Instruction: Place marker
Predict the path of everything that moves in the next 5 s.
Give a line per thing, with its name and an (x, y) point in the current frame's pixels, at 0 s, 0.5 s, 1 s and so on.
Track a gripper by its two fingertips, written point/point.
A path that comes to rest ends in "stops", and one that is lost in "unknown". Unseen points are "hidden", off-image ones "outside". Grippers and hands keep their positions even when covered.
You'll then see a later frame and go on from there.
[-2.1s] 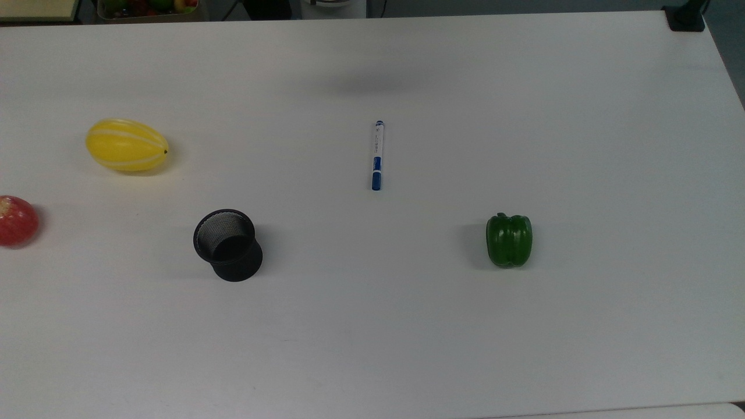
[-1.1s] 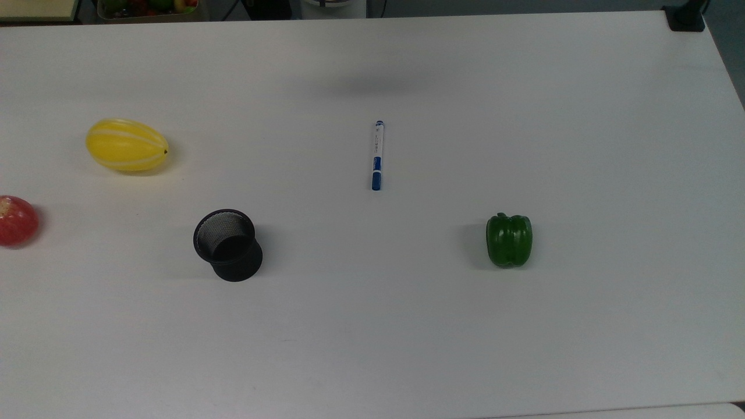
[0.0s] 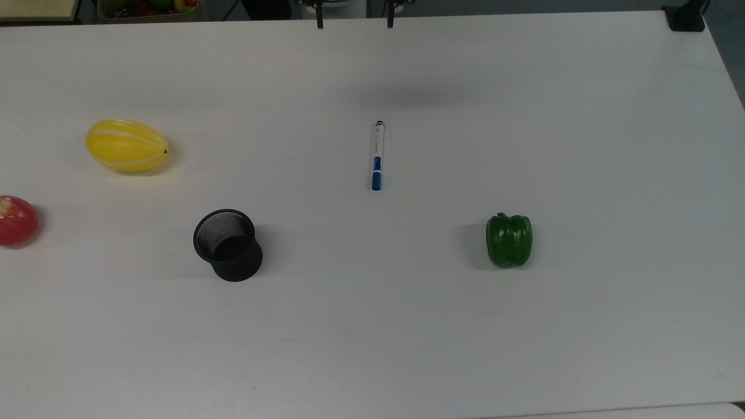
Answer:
blue and white marker: (378, 155) (378, 155) (378, 155) (378, 155) (378, 155) (378, 155) (378, 155) (378, 155) (379, 152) (374, 114) (364, 58)
gripper: (323, 23)/(386, 23) (338, 90)/(395, 91) (347, 124)/(399, 127) (350, 147)/(399, 150) (352, 164)/(398, 168) (359, 171)/(391, 174) (367, 174)/(387, 175) (372, 175)/(383, 176) (375, 176)/(384, 176) (366, 133)/(376, 134) (357, 71)/(369, 73)

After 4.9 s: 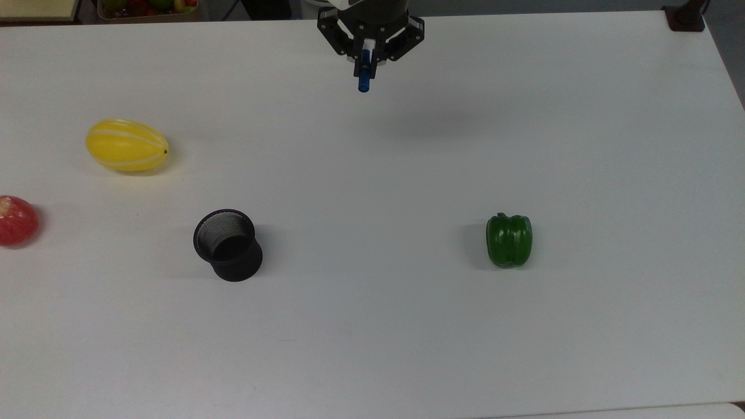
blue and white marker: (368, 57) (340, 62) (258, 79) (221, 119) (214, 183) (219, 232) (216, 242) (222, 242) stops
gripper: (358, 73)/(369, 74) (333, 74)/(345, 75) (242, 93)/(254, 94) (206, 133)/(220, 134) (201, 191)/(214, 193) (207, 242)/(220, 243) (202, 251)/(214, 253) (207, 251)/(220, 252) (185, 242)/(235, 249) (179, 238)/(242, 246) (185, 239)/(248, 247)

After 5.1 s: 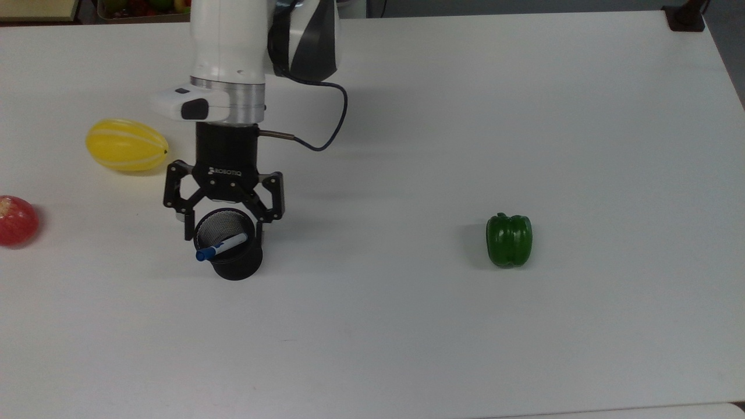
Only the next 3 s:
gripper: (191, 239)/(255, 247) (248, 241)/(314, 243) (278, 224)/(344, 223) (299, 173)/(364, 171) (300, 97)/(363, 95) (288, 27)/(353, 27) (281, 20)/(346, 21)

